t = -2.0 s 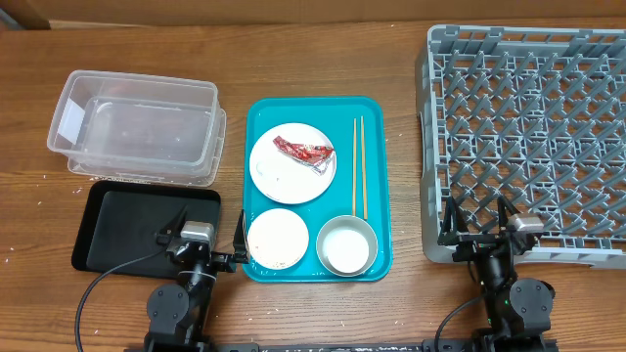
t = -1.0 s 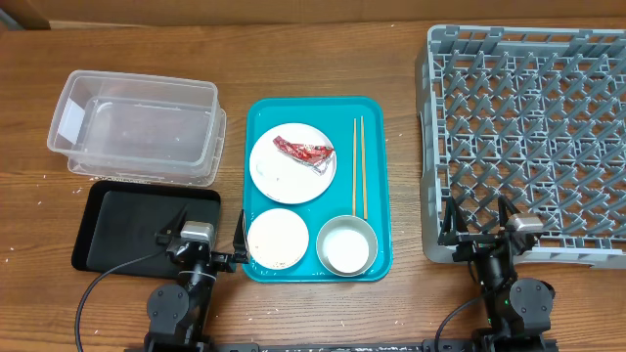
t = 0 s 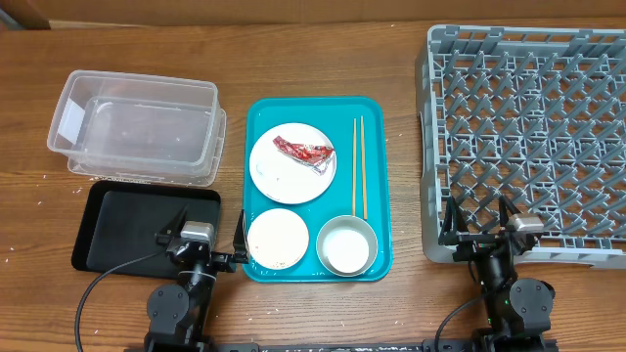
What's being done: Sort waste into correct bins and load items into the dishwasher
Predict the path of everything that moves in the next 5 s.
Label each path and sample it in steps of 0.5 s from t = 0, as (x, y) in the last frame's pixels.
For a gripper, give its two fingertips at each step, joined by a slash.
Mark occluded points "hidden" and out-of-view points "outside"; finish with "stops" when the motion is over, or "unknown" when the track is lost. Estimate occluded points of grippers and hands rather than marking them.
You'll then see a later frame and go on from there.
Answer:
white cup: (346, 249) (346, 249) (346, 249) (346, 249) (346, 249) (346, 249) (346, 249) (346, 249) (353, 239) (364, 223) (365, 221)
robot's left gripper: (190, 205)/(242, 211) (190, 205)/(242, 211) (190, 205)/(242, 211) (185, 204)/(238, 211) (209, 198)/(260, 217) (209, 191)/(262, 209) (267, 210)/(312, 219) (314, 230)/(346, 240) (325, 235)/(325, 235) (351, 205)/(351, 205) (356, 209)/(356, 209)
robot's right gripper: (451, 198)/(500, 197) (451, 198)/(500, 197) (451, 198)/(500, 197) (456, 196)/(506, 197) (431, 209)/(473, 200) (450, 199)/(499, 199) (444, 202)/(491, 202) (440, 197)/(485, 204) (439, 196)/(484, 204) (393, 206)/(422, 185) (365, 245)/(372, 207)

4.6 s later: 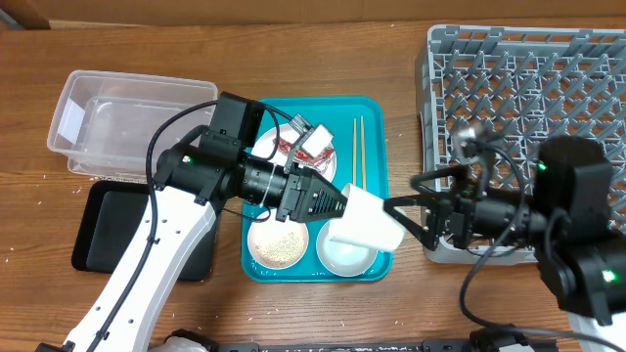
white cup: (366, 220) (365, 221) (365, 215) (365, 212) (375, 209) (507, 182) (513, 196) (518, 197) (515, 198) (515, 198) hidden
robot's left gripper: (354, 208)/(354, 208) (356, 209)/(356, 209) (356, 202)/(356, 202) (358, 197)/(357, 197) (351, 182)/(353, 201) (306, 185)/(334, 189) (302, 187)/(332, 191) (302, 186)/(332, 192) (299, 191)/(329, 196) (295, 223)/(336, 234) (263, 187)/(299, 186)
robot's right gripper: (383, 206)/(406, 182) (367, 244)/(373, 208) (369, 238)/(377, 209) (364, 239)/(374, 208) (372, 230)/(384, 211) (498, 196)/(529, 211) (503, 188)/(531, 205) (501, 179)/(544, 209) (485, 169)/(525, 196) (463, 176)/(506, 192) (431, 188)/(473, 193)

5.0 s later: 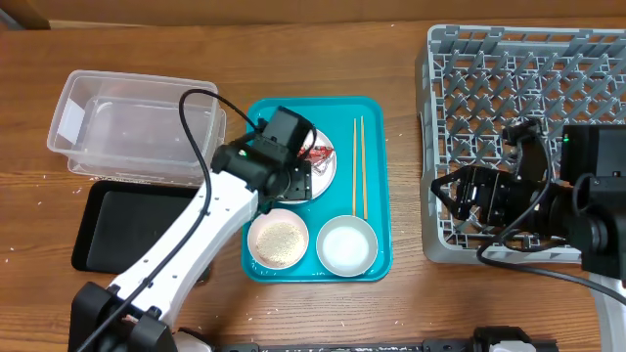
red wrapper: (304, 154) (303, 155) (303, 154) (303, 154) (303, 154) (303, 154) (304, 160) (309, 157) (287, 146) (265, 135) (195, 123)
robot's left gripper: (263, 186)/(301, 184) (263, 177)/(301, 177) (275, 188)/(275, 188) (226, 131)/(227, 131) (191, 130)/(219, 119) (275, 150)/(306, 147) (292, 163)/(292, 163) (240, 116)/(250, 112) (291, 162)/(318, 155) (294, 162)/(294, 162) (162, 129)/(186, 116)

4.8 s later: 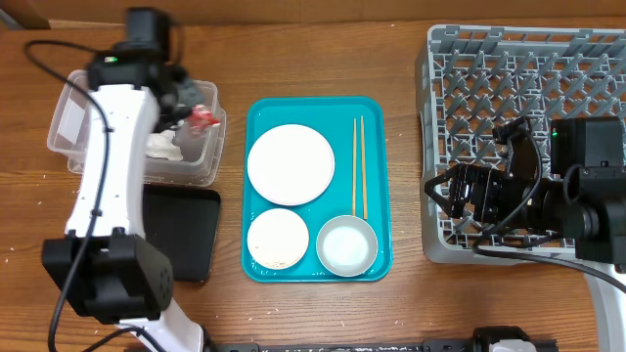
red wrapper: (199, 117) (189, 135) stops
pale pink bowl: (278, 239) (278, 239) (278, 239) (278, 239) (270, 240) (252, 227) (220, 211) (199, 209) (191, 203) (183, 201) (184, 201)
white rice: (279, 244) (279, 244) (279, 244) (279, 244) (271, 246) (252, 232) (214, 220) (182, 234) (176, 243) stops
robot's left gripper: (181, 113)/(181, 113) (180, 148)/(210, 136) (275, 195)/(304, 194) (294, 224)/(309, 221) (298, 232)/(298, 232) (288, 231)/(289, 231) (224, 190)/(224, 189) (188, 194)/(188, 194) (180, 192)/(180, 192) (174, 190)/(174, 190) (174, 190)/(174, 190)

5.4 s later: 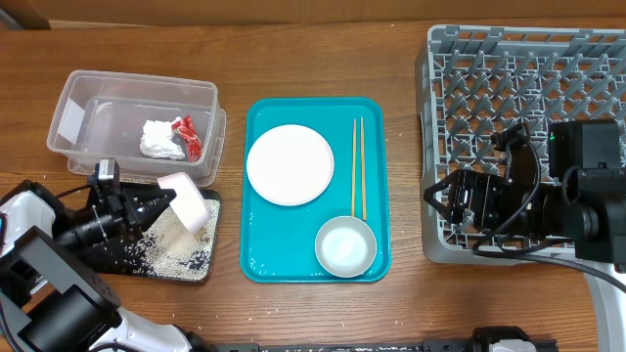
pale pink bowl: (185, 201) (220, 205) (249, 220) (269, 238) stops
robot's left gripper: (175, 192)/(175, 192) (212, 197)/(212, 196) (286, 231)/(286, 231) (283, 236)/(304, 235) (242, 196)/(278, 193) (184, 200)/(251, 198) (190, 157)/(255, 163) (190, 190)/(249, 206) (215, 217)/(264, 232) stops
robot's right gripper: (426, 197)/(470, 205) (426, 196)/(470, 204) (426, 193)/(470, 200) (426, 193)/(470, 200) (426, 192)/(470, 199) (426, 181)/(471, 187) (426, 181)/(471, 187) (426, 181)/(471, 187) (426, 182)/(471, 187) (426, 182)/(471, 188) (430, 150)/(473, 162)

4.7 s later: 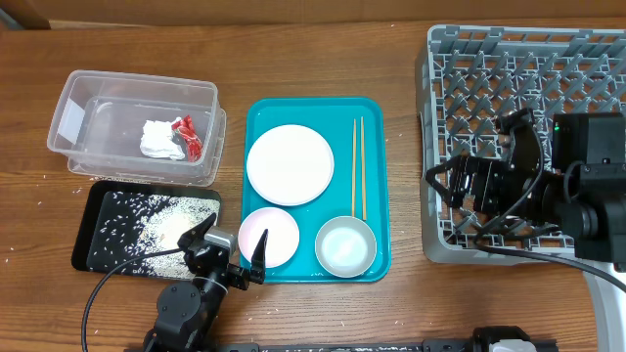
wooden chopstick: (354, 169) (354, 169) (354, 169) (354, 169) (354, 169) (359, 157) (422, 143) hidden hidden hidden hidden
robot's right gripper: (428, 177)/(473, 182) (420, 147)/(462, 160) (341, 143)/(377, 146) (349, 160)/(366, 162) (353, 175)/(355, 175) (363, 153)/(363, 153) (442, 126)/(442, 126) (427, 140)/(452, 140) (346, 164)/(368, 160) (368, 174)/(374, 173) (352, 177)/(374, 175)

